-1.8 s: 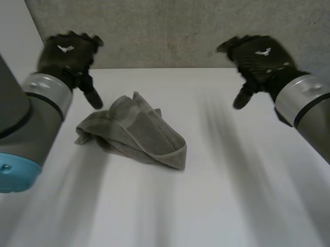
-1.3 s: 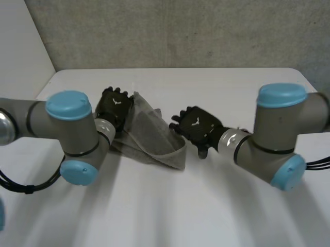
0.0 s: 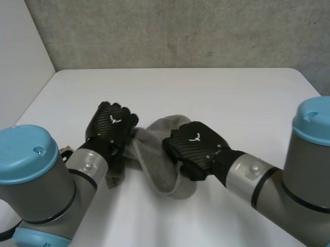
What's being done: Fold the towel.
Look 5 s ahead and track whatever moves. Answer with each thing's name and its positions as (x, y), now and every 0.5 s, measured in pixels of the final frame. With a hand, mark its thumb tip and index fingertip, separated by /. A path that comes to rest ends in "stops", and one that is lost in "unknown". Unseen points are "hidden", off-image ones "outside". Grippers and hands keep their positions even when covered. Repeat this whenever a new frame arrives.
gray towel: (152, 154) (152, 162) (153, 163) (154, 161) (155, 158) (159, 159) (162, 160) (169, 125) (171, 117) (170, 127) (169, 137)
left robot hand: (125, 147)/(135, 126) (98, 166)/(114, 131) (103, 165)/(116, 136) (113, 160)/(123, 139) (113, 159)/(124, 135) (112, 158)/(123, 133) (111, 156)/(121, 132) (88, 111)/(101, 76) (83, 106)/(97, 66) (90, 126)/(104, 86) (97, 146)/(111, 107)
right robot hand: (185, 172)/(168, 152) (214, 162)/(193, 136) (203, 161)/(183, 137) (190, 158)/(173, 137) (210, 144)/(196, 124) (219, 153)/(205, 134) (228, 162)/(214, 144) (256, 113)/(243, 97) (260, 107)/(245, 91) (246, 130)/(231, 112) (233, 153)/(216, 133)

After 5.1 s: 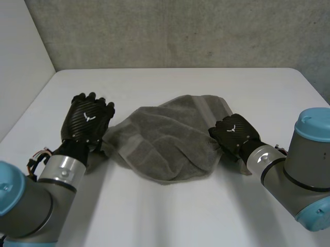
gray towel: (169, 139) (169, 139) (169, 139) (169, 139) (171, 124) (182, 115) (186, 132) (171, 126) (155, 120) (158, 124) (160, 128)
left robot hand: (98, 150)/(112, 111) (107, 152)/(120, 121) (112, 149)/(125, 124) (114, 144)/(125, 122) (99, 116)/(108, 91) (72, 90)/(81, 62) (71, 119)/(77, 102) (65, 128)/(67, 111) (60, 137)/(58, 121) stops
right robot hand: (230, 158)/(213, 137) (229, 162)/(213, 142) (228, 165)/(212, 145) (228, 166)/(212, 146) (251, 125)/(237, 106) (275, 83)/(262, 66) (255, 117)/(238, 104) (241, 131)/(225, 117) (227, 146)/(212, 131) (234, 148)/(220, 123) (241, 151)/(227, 115)

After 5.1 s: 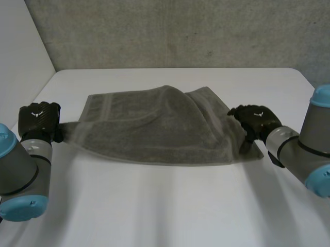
right robot hand: (243, 151)/(229, 114) (247, 154)/(235, 121) (251, 157)/(240, 128) (251, 156)/(240, 132) (249, 152)/(238, 132) (249, 152)/(238, 132) (249, 152)/(238, 131) (250, 153)/(238, 132) (250, 156)/(237, 132) (248, 155)/(236, 134) (248, 151)/(237, 136)

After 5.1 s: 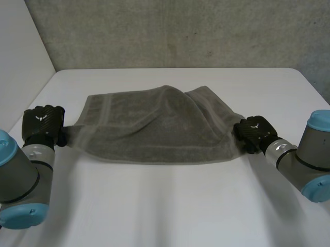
gray towel: (160, 128) (160, 129) (156, 132) (165, 149) (163, 152) (163, 153) (163, 153) (161, 153) (158, 154) (155, 154) (159, 142)
left robot hand: (62, 144)/(61, 127) (62, 144)/(61, 127) (54, 145)/(54, 126) (51, 187)/(58, 163) (46, 185)/(54, 158) (55, 189)/(63, 164) (55, 188)/(63, 162) (46, 183)/(53, 158) (31, 178)/(36, 153) (15, 172)/(20, 148) (48, 145)/(52, 128)
right robot hand: (247, 150)/(238, 137) (246, 150)/(237, 135) (265, 142)/(254, 133) (294, 158)/(283, 150) (286, 171)/(264, 146) (259, 192)/(235, 162) (256, 185)/(240, 167) (257, 178)/(240, 165) (258, 172)/(241, 161) (259, 165)/(242, 157) (247, 132)/(234, 123)

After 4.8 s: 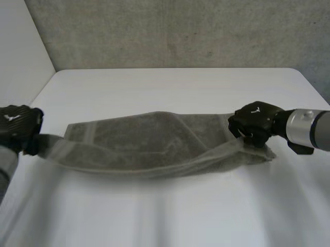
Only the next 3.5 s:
gray towel: (156, 145) (164, 138) (164, 134) (164, 133) (164, 133) (171, 135) (183, 139) (187, 142)
left robot hand: (32, 153)/(38, 134) (72, 132)/(74, 120) (75, 121)/(77, 109) (70, 113)/(67, 77) (70, 133)/(71, 92) (74, 159)/(81, 122) (73, 145)/(79, 101) (72, 128)/(76, 78)
right robot hand: (251, 144)/(237, 135) (241, 115)/(230, 104) (236, 114)/(227, 102) (247, 106)/(235, 72) (256, 127)/(245, 99) (276, 148)/(267, 136) (245, 130)/(232, 116) (199, 114)/(180, 98)

